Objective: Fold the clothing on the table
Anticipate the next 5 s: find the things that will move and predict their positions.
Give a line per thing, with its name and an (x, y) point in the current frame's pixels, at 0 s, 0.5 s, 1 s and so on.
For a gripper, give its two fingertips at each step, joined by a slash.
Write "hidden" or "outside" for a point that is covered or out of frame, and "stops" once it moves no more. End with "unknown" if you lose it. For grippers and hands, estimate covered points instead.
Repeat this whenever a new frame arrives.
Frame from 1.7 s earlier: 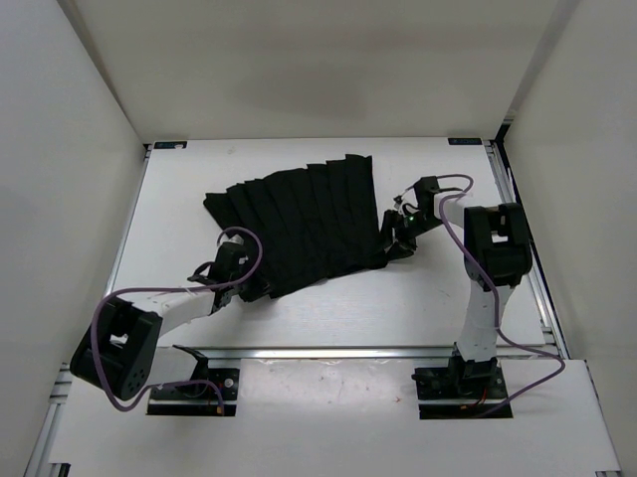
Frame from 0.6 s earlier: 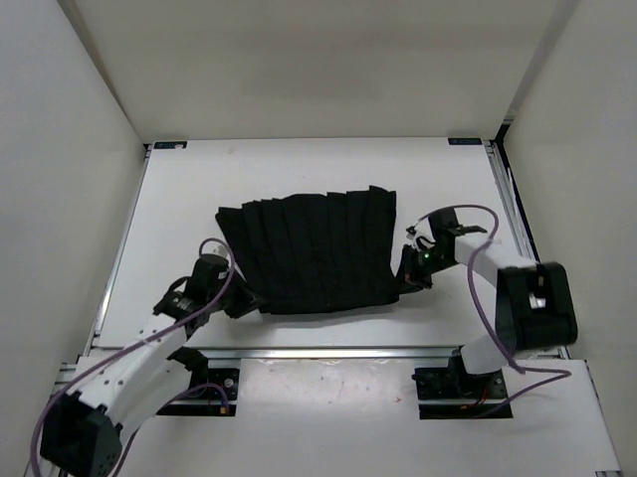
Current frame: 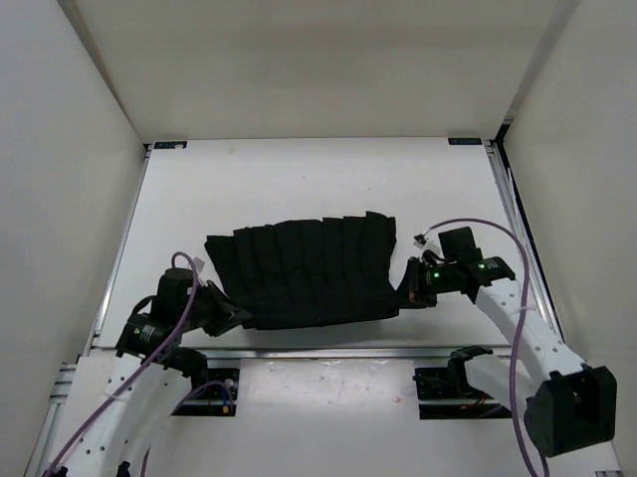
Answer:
black pleated skirt: (307, 271) (307, 271) (308, 271) (306, 252) (303, 239) (299, 233) (299, 237) (304, 248) (304, 257) stops
robot's left gripper: (249, 315)/(249, 315) (241, 320)/(241, 320) (246, 298)/(246, 298) (250, 275)/(250, 275) (249, 254)/(249, 254) (254, 254)/(254, 254) (255, 286)/(255, 286) (250, 290)/(250, 290) (241, 292)/(254, 264) (254, 279)/(273, 256) (292, 235)/(320, 224)
robot's right gripper: (388, 305)/(388, 305) (390, 308)/(390, 308) (391, 274)/(391, 274) (386, 246)/(386, 246) (375, 214)/(375, 214) (375, 219)/(375, 219) (390, 255)/(390, 255) (388, 248)/(388, 248) (372, 197)/(397, 210) (398, 180)/(423, 196) (393, 171)/(416, 183)

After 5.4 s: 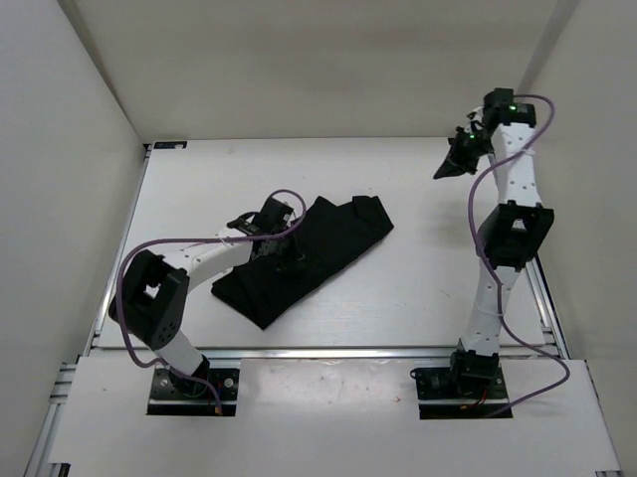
robot's left gripper: (305, 266)/(305, 266) (317, 270)/(317, 270) (313, 272)/(313, 272) (296, 252)/(296, 252) (280, 268)/(280, 268) (276, 277)/(276, 277) (275, 281)/(275, 281) (275, 283)/(275, 283) (274, 274)/(274, 274) (279, 256)/(279, 256) (350, 234)/(350, 234)
robot's right gripper: (433, 177)/(433, 177) (424, 168)/(430, 174) (407, 195)/(421, 212) (382, 221)/(395, 236) (381, 237)/(393, 253) (372, 220)/(382, 236) (375, 223)/(377, 227) (380, 227)/(380, 227) (387, 252)/(391, 258) (402, 239)/(418, 260) (398, 233)/(407, 254)

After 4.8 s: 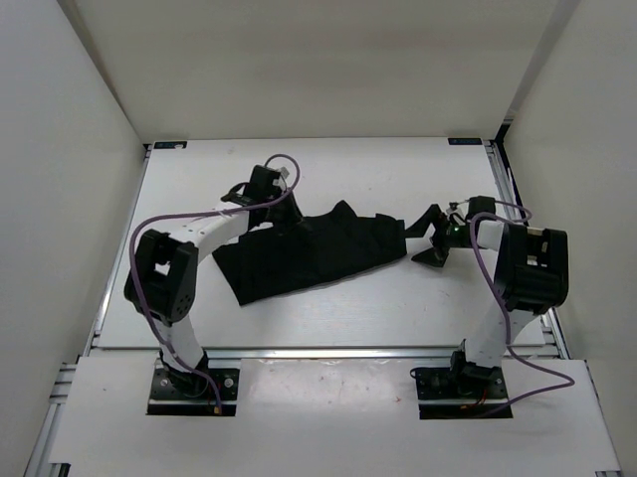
black pleated skirt: (307, 252) (307, 252) (307, 252) (307, 252) (307, 252) (310, 253) (314, 253) (322, 250) (324, 248) (317, 244) (305, 244)
robot's left gripper: (312, 230)/(312, 230) (370, 237)/(370, 237) (369, 232)/(369, 232) (363, 234)/(363, 234) (365, 235)/(365, 235) (366, 235)/(366, 235) (349, 224)/(349, 224) (312, 246)/(312, 246) (300, 267)/(300, 267) (299, 277)/(299, 277) (299, 271)/(299, 271)
robot's right gripper: (400, 237)/(413, 258) (393, 228)/(402, 249) (389, 233)/(403, 252) (388, 235)/(404, 255) (361, 235)/(375, 253) (376, 259)/(376, 259) (387, 253)/(387, 253) (394, 241)/(394, 241) (395, 239)/(395, 239) (379, 223)/(379, 223) (342, 221)/(342, 221)

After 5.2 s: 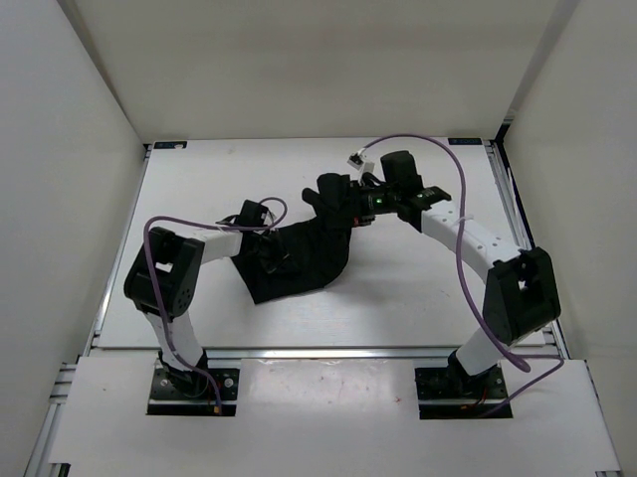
black pleated skirt: (300, 246) (295, 244) (295, 244) (300, 246) (303, 245) (303, 242) (296, 250) (289, 258) (286, 262) (279, 267) (271, 272)
robot's left gripper: (300, 271)/(300, 271) (306, 262)/(306, 262) (313, 251)/(313, 251) (334, 265)/(334, 265) (309, 242)/(309, 242) (281, 288)/(281, 288) (276, 289)/(276, 289) (279, 291)/(279, 291) (263, 298)/(263, 298) (238, 295)/(238, 295) (230, 296)/(230, 296)
robot's right gripper: (328, 224)/(328, 224) (318, 218)/(318, 218) (321, 217)/(321, 217) (322, 222)/(322, 222) (331, 215)/(331, 215) (317, 209)/(317, 209) (292, 231)/(292, 231) (264, 253)/(264, 253) (273, 260)/(273, 260) (269, 255)/(269, 255) (254, 284)/(264, 272)

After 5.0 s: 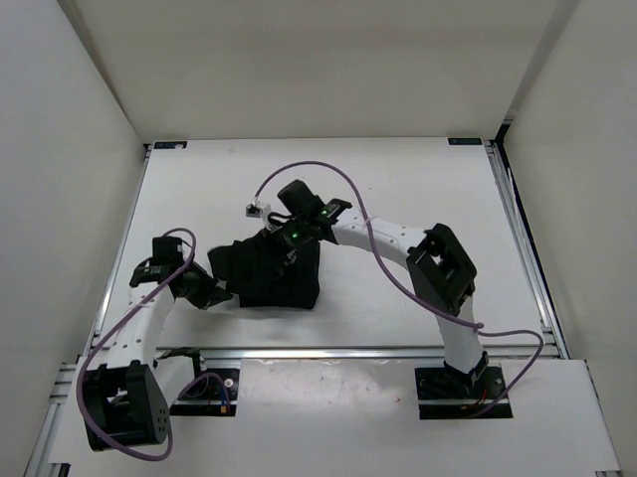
black pleated skirt: (271, 272) (272, 271) (272, 270) (271, 270) (270, 270) (267, 270) (267, 270) (267, 270) (271, 267) (282, 258) (282, 258)
robot's left gripper: (230, 296)/(230, 296) (222, 263)/(222, 263) (266, 284)/(266, 284) (262, 314)/(262, 314) (256, 297)/(256, 297) (229, 240)/(229, 240) (226, 248)/(226, 247) (229, 256)/(232, 254) (229, 261)/(233, 258) (225, 260)/(235, 253) (211, 265)/(238, 250)
robot's right gripper: (254, 284)/(264, 271) (311, 217)/(311, 217) (305, 246)/(305, 246) (294, 248)/(294, 248) (307, 242)/(307, 242) (281, 222)/(282, 223) (256, 260)/(258, 261) (260, 274)/(260, 274) (269, 264)/(269, 264) (276, 235)/(279, 238) (304, 166)/(329, 166)

